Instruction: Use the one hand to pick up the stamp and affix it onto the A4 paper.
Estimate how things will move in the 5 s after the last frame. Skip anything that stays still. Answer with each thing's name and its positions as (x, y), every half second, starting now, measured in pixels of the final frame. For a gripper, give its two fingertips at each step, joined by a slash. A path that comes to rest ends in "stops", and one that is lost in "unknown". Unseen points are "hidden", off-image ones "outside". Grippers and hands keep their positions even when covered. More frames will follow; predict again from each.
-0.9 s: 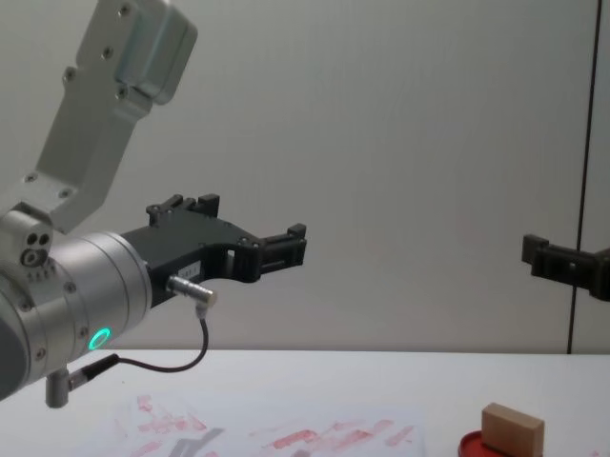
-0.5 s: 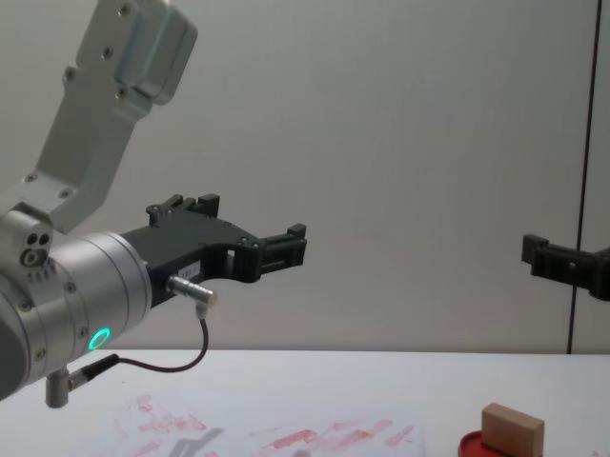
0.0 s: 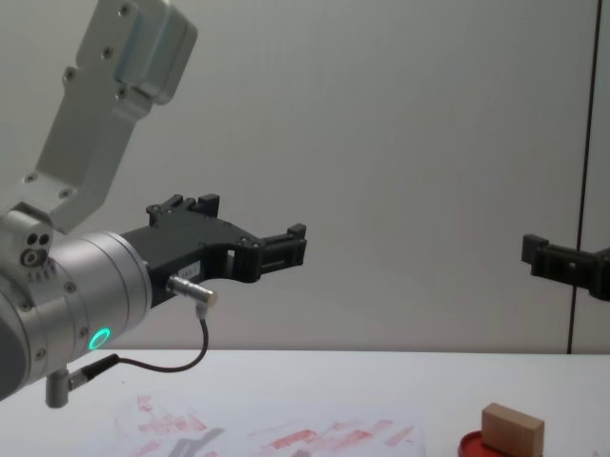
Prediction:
wooden block stamp: (513, 433) (513, 433) (513, 433) (513, 433) (513, 433) (513, 433) (513, 433) (510, 427) (445, 375) (377, 413) (342, 441)
robot's right gripper: (524, 249)/(608, 234) (545, 270)/outside (570, 340)/outside (522, 397)/(591, 363) (483, 428)/(548, 392) (468, 432)/(522, 402) (477, 425)/(503, 411) (479, 415)/(493, 407) (416, 360)/(430, 354) (352, 400)/(367, 392) outside/(324, 449)

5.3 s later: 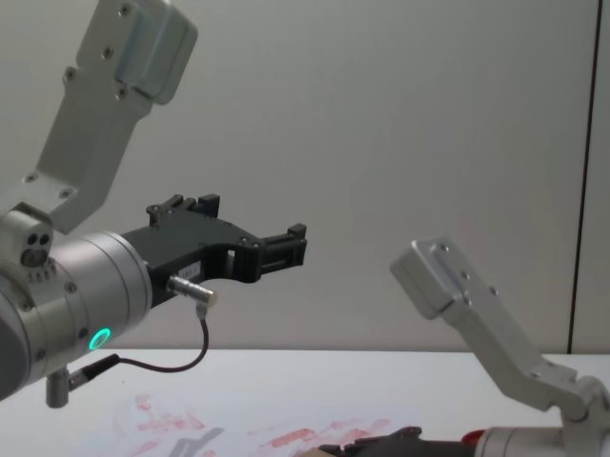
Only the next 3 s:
wooden block stamp: (320, 455) (332, 455) (388, 401) (455, 337) (509, 375) (515, 403) (511, 426)
robot's right gripper: outside outside (327, 381)/(343, 375) (430, 323)/(445, 319) (490, 362)/(505, 356) (488, 392)/(502, 385) (470, 407)/(507, 388)

